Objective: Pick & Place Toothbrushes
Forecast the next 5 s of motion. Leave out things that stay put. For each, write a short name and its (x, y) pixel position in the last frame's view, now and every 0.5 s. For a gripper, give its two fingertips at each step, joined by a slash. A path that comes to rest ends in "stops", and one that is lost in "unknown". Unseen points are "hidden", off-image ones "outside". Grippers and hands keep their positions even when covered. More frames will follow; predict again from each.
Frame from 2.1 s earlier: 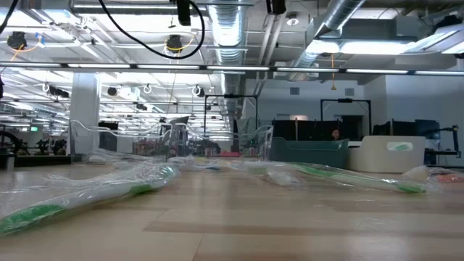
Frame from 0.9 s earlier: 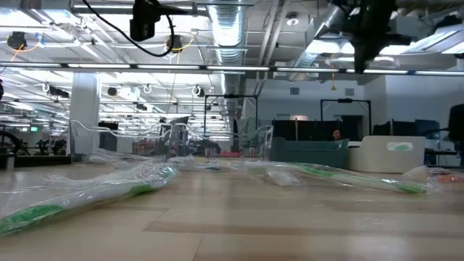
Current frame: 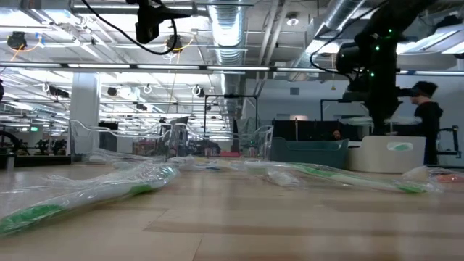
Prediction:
wrapped mint-green toothbrush: (381, 121) (382, 135) (383, 141) (383, 141) (383, 143) (384, 146) (389, 148) stops
robot's right gripper: (378, 129)/(379, 129) (380, 148)/(381, 148) (374, 149)/(375, 149) (373, 150)/(374, 150) (372, 150)/(373, 149) (378, 153)/(379, 153) (386, 157)/(388, 156) (376, 149)/(386, 145) (341, 100)/(352, 100) (295, 47)/(303, 56) outside/(278, 10)

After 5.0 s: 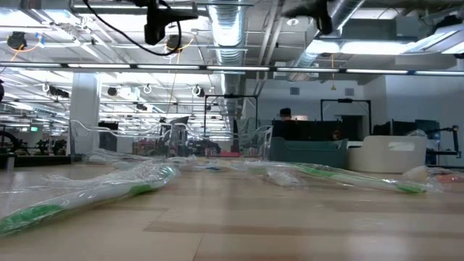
wrapped orange toothbrush: (446, 176) (446, 176) (446, 176) (446, 176) (446, 176) (446, 176) (446, 176) (446, 176) (447, 178) (433, 165) (418, 152)
robot's left gripper: (198, 16)/outside (218, 3)/outside outside outside outside outside outside outside stops
robot's right gripper: (277, 1)/(280, 16) outside outside (419, 55)/(407, 57) (453, 124)/(432, 121) (458, 137)/(441, 139) (438, 163)/(449, 164) (450, 151)/(462, 156) outside/(460, 171) outside (463, 183)/(463, 183)

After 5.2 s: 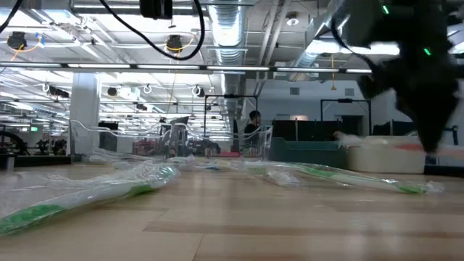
wrapped orange toothbrush: (412, 147) (296, 76) (233, 87) (225, 100) (221, 119) (227, 141) (230, 151) stops
robot's left gripper: outside outside outside outside outside outside outside outside outside (187, 70)/(202, 49) (209, 94)/(218, 84)
robot's right gripper: (430, 156)/(430, 156) (294, 76)/(294, 76) (235, 93)/(235, 93) (231, 107)/(231, 107) (224, 127)/(223, 127) (242, 149)/(242, 149) (237, 142)/(236, 141) (220, 98)/(222, 96) (217, 51)/(224, 57) (243, 23)/(244, 33) outside

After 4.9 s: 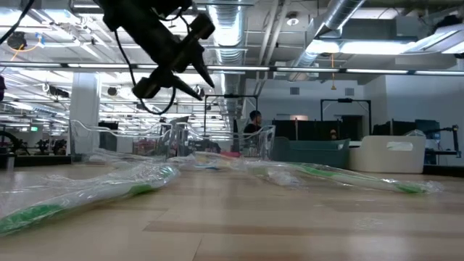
wrapped gray toothbrush: (178, 162) (178, 162) (178, 162) (178, 162) (178, 162) (178, 162) (177, 162) (177, 156) (181, 122) (171, 85) (142, 100)
robot's left gripper: (203, 99)/(213, 88) (184, 109)/(190, 107) (181, 135)/(194, 131) (176, 139)/(193, 136) (179, 143)/(196, 140) (179, 155)/(196, 152) (166, 165)/(183, 163) (174, 162)/(175, 162) (186, 120)/(187, 120) (168, 85)/(168, 85) (132, 103)/(132, 103)

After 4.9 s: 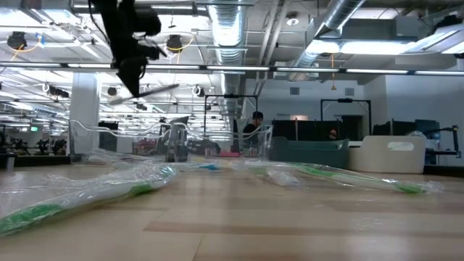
wrapped gray toothbrush: (144, 94) (136, 124) (135, 142) (133, 145) (132, 148) stops
robot's left gripper: (137, 97)/(137, 97) (128, 123)/(128, 123) (128, 142)/(128, 142) (128, 142)/(129, 142) (130, 142)/(133, 142) (130, 118)/(134, 118) (160, 65)/(161, 60) (177, 51)/(176, 43) (183, 82)/(182, 74) (206, 114)/(206, 111) (199, 146)/(201, 147)
robot's right gripper: outside outside outside outside outside outside outside outside outside outside/(250, 6) outside/(249, 2)

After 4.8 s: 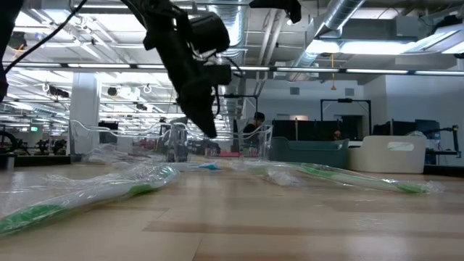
robot's left gripper: (212, 136)/(215, 136) (170, 156)/(170, 157) (162, 148)/(162, 149) (162, 158)/(163, 159) (163, 157)/(165, 159) (165, 155)/(169, 154) (177, 133)/(177, 133) (178, 154)/(178, 154) (168, 167)/(168, 167) (192, 140)/(192, 140) (178, 151)/(178, 151)
robot's right gripper: outside/(249, 5) outside outside outside outside outside outside outside/(264, 3) outside stops

